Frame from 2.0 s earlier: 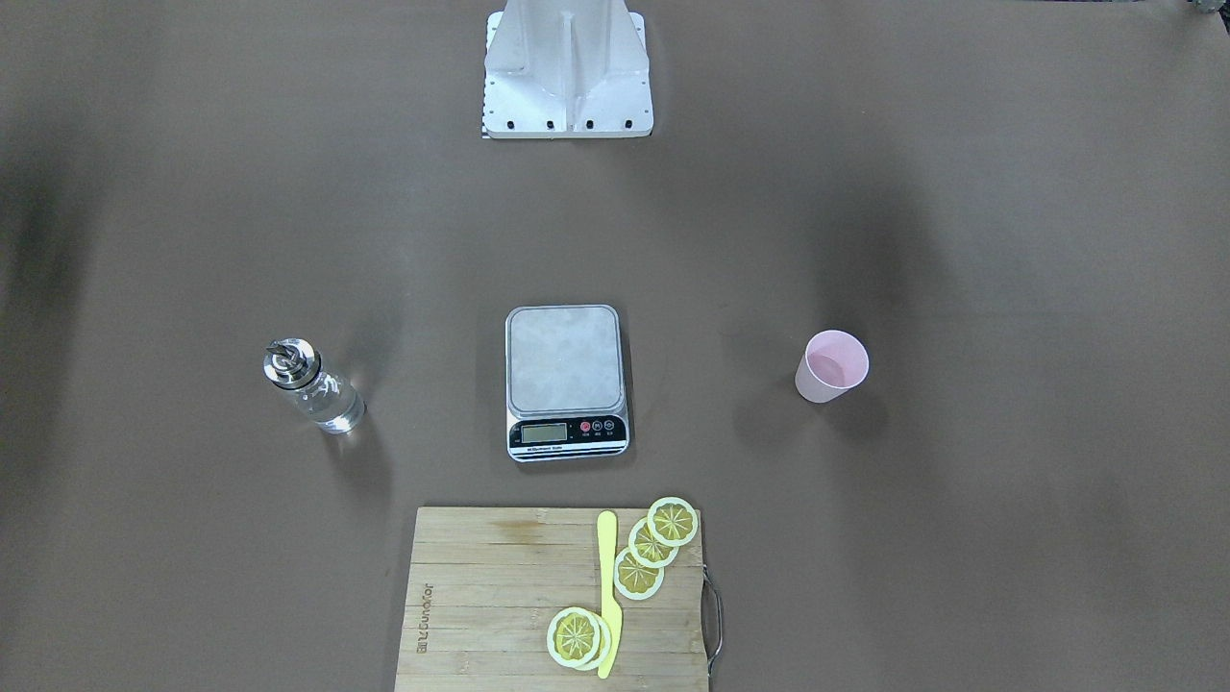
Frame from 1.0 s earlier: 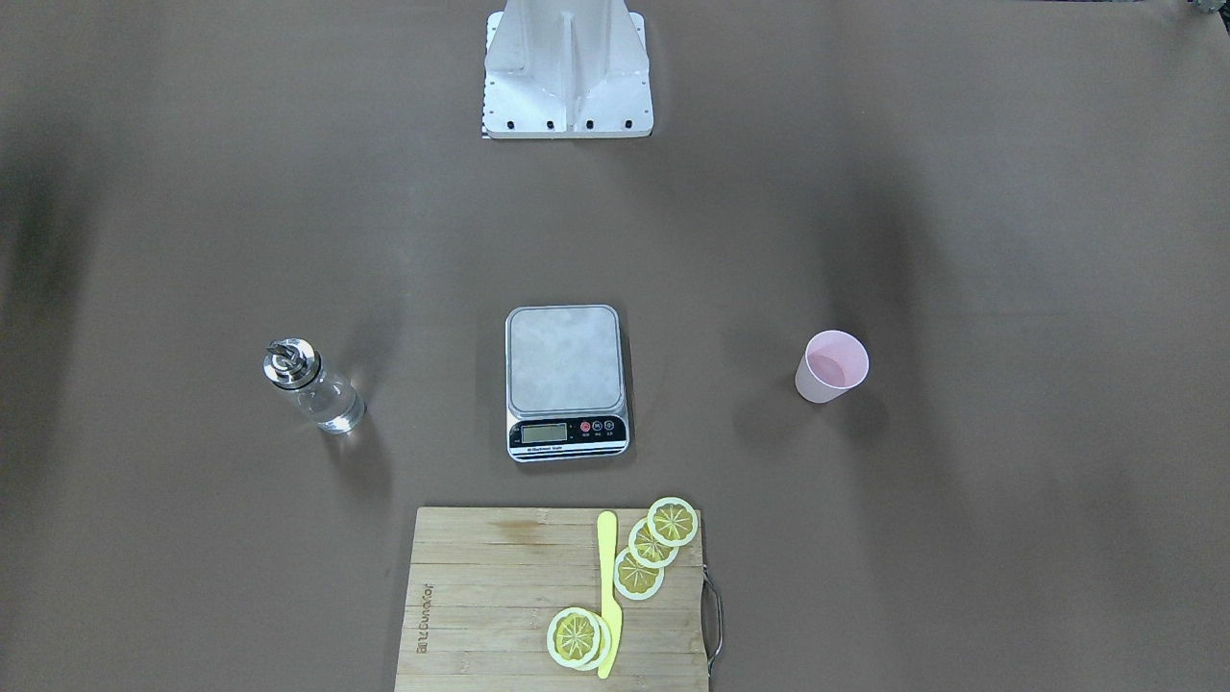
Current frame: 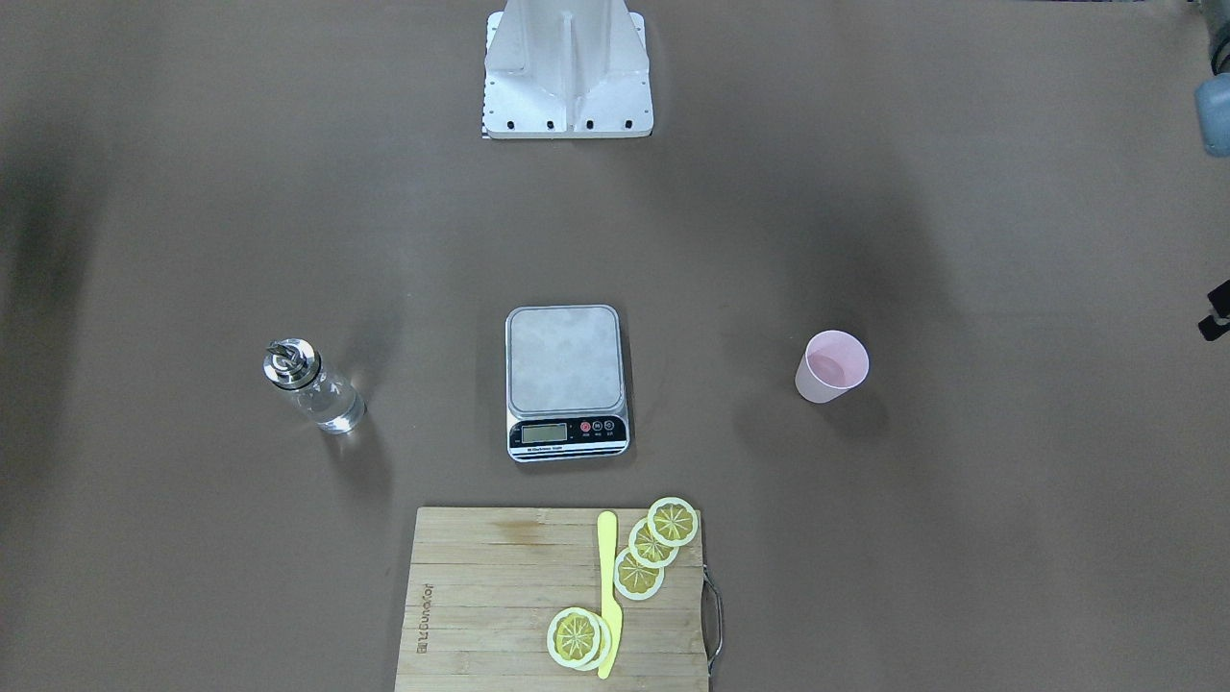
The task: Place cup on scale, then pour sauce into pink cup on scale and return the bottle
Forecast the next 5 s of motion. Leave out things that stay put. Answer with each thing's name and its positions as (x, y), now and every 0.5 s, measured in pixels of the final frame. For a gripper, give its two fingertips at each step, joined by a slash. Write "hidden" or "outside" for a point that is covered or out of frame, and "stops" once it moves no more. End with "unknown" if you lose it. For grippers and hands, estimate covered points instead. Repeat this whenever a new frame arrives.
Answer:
pink plastic cup: (832, 365) (832, 365) (832, 365) (832, 365) (832, 365) (832, 365) (832, 365) (832, 365) (810, 362) (747, 353) (662, 346)
robot's left gripper: outside/(1207, 333) (1078, 341)/(1007, 349) (949, 340)/(881, 350) (876, 340)/(812, 349) (879, 343)/(815, 350) (893, 346)/(828, 353) (897, 352)/(838, 359) (870, 358)/(855, 360) (864, 354)/(863, 354) (817, 345)/(816, 345) (683, 334)/(681, 335)

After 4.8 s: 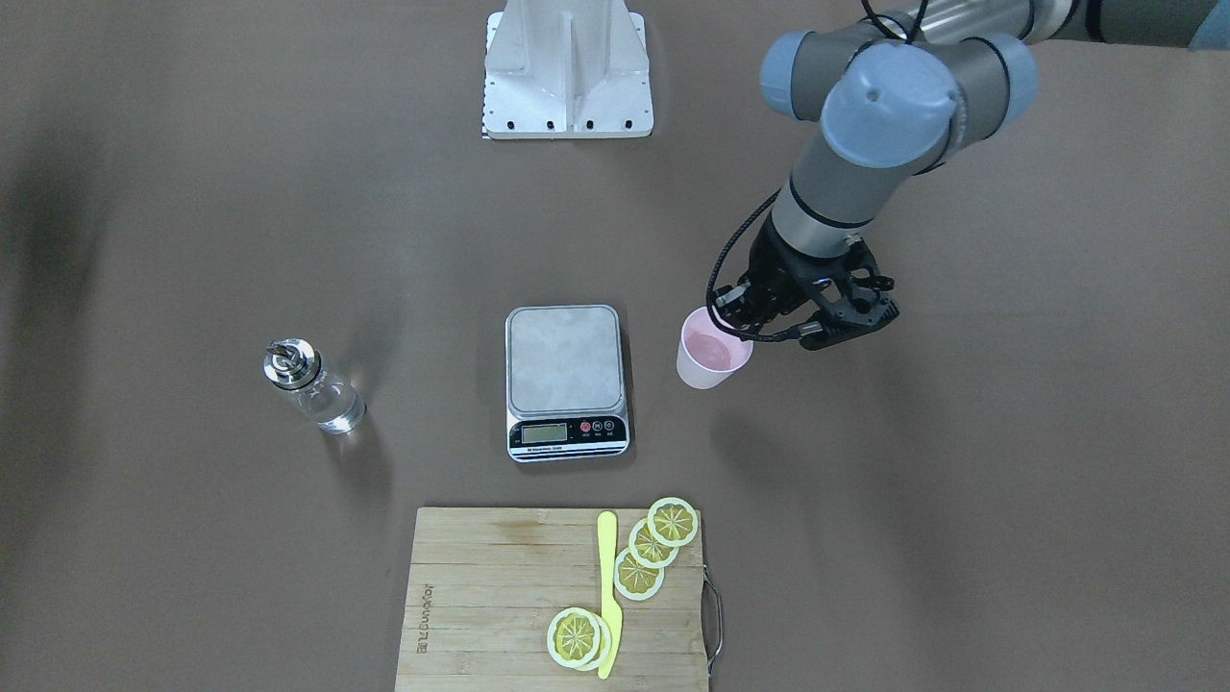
pink plastic cup: (713, 348) (600, 344) (582, 339) (574, 334) stops
robot's left gripper: (745, 333)/(744, 334) (627, 327)/(626, 328) (601, 319)/(599, 319) (597, 314)/(595, 314) (668, 295)/(612, 312) (793, 302)/(722, 320) (879, 310)/(806, 324) (895, 315)/(822, 329) (902, 322)/(828, 334) stops
robot's right gripper: outside outside outside outside outside (47, 249)/outside (191, 224)/(95, 243) (279, 240)/(196, 255) (329, 298)/(254, 316) (349, 343)/(274, 362) (359, 366)/(283, 384)

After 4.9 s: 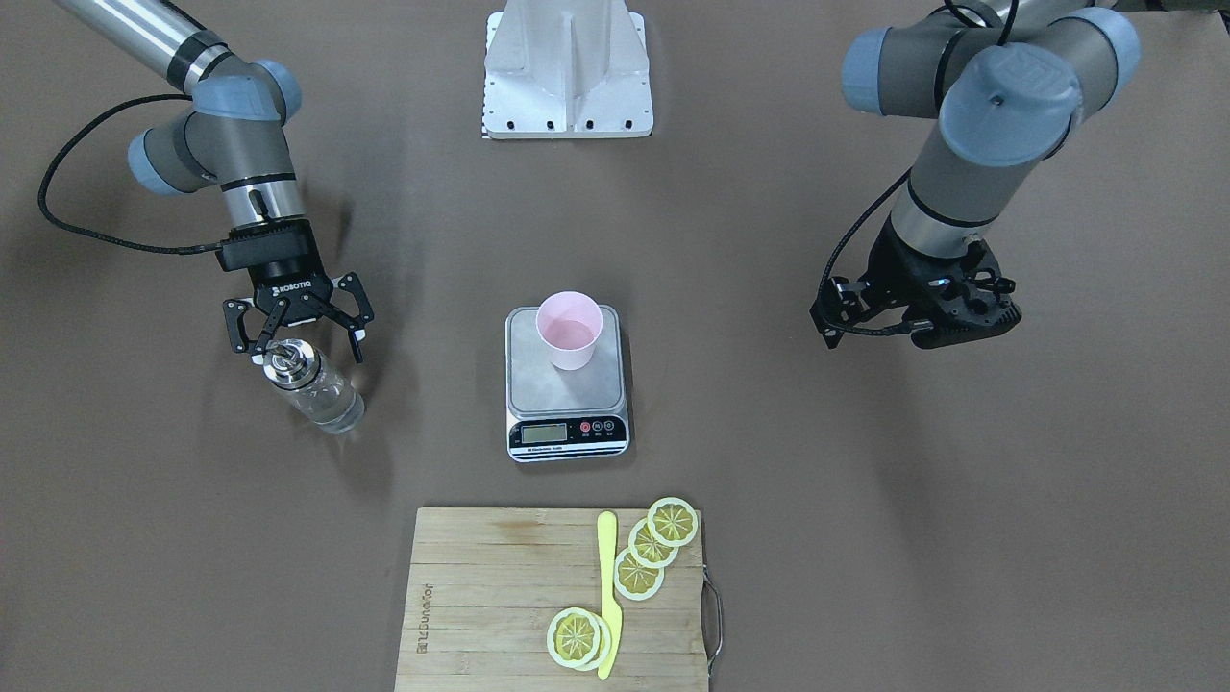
clear glass bottle with metal spout: (315, 388) (322, 388) (329, 388) (343, 383) (375, 366) (397, 346) (413, 325) (416, 320) (415, 322) (413, 323) (409, 335)
robot's left gripper: (905, 326)/(831, 340) (906, 330)/(833, 344) (905, 332)/(831, 346) (910, 334)/(836, 348) (969, 346)/(891, 357) (1045, 356)/(963, 365) (1063, 363)/(981, 372) (1065, 384)/(985, 393) stops
robot's right gripper: (357, 363)/(281, 381) (361, 386)/(283, 404) (355, 398)/(291, 413) (375, 411)/(318, 423) (392, 398)/(337, 403) (427, 360)/(390, 354) (426, 347)/(403, 330) (417, 352)/(406, 328) (414, 352)/(408, 326) (414, 355)/(408, 327) (415, 362)/(400, 338)

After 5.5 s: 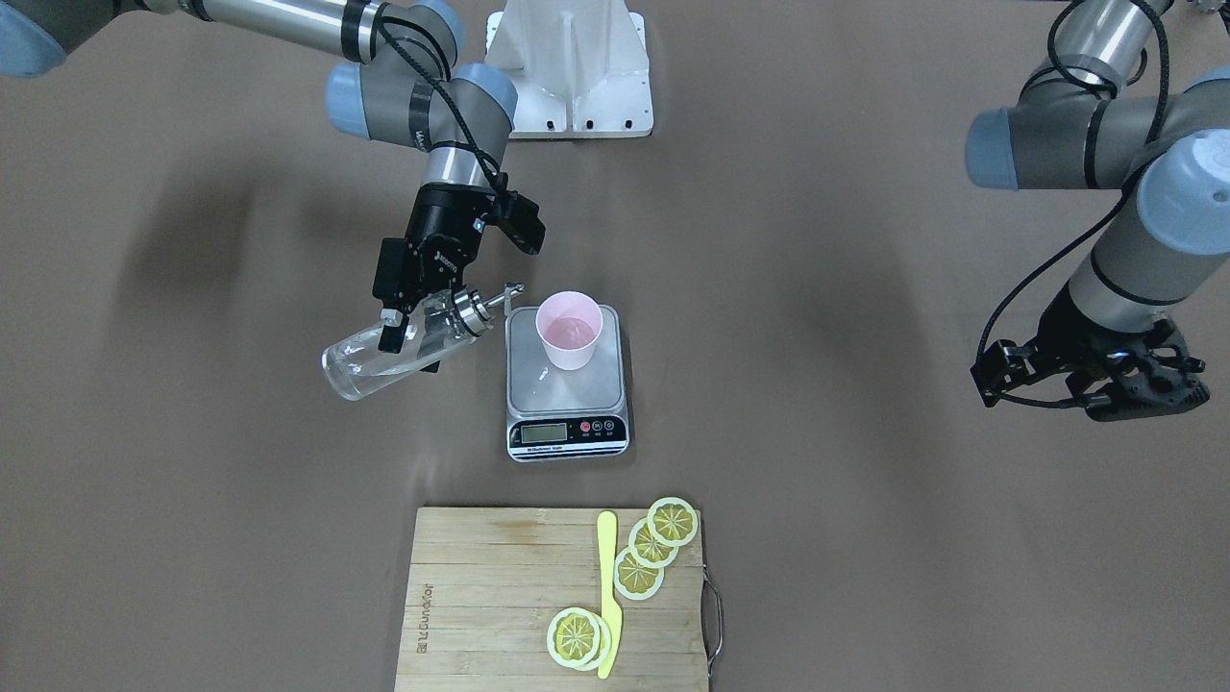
clear glass bottle with metal spout: (406, 346) (360, 378) (273, 387) (211, 388) (221, 372) (232, 356) (241, 344) stops
robot's right gripper: (420, 374)/(385, 357) (385, 410)/(324, 405) (260, 425)/(191, 427) (241, 411)/(182, 409) (270, 386)/(217, 384) (263, 368)/(210, 365) (269, 358)/(202, 355) (290, 335)/(212, 333) (259, 278)/(179, 279) (207, 240)/(119, 246) outside

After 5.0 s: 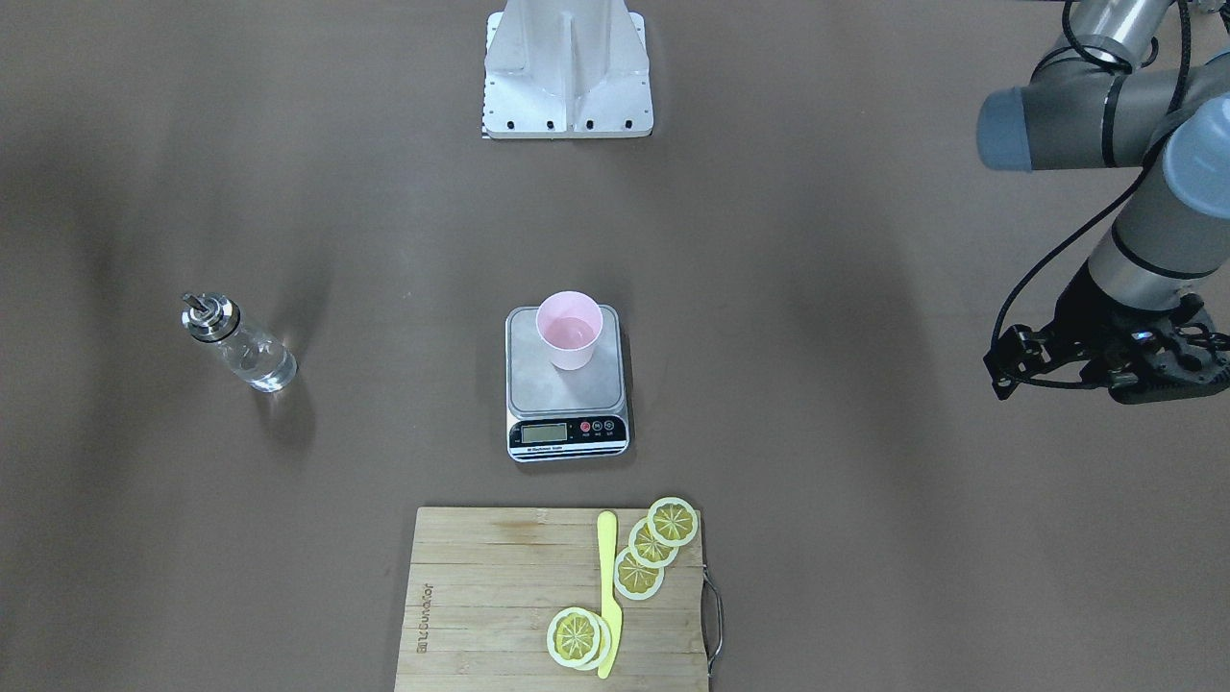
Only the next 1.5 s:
robot's left gripper: (1083, 383)/(1001, 391) (1197, 390)/(1109, 398) outside outside

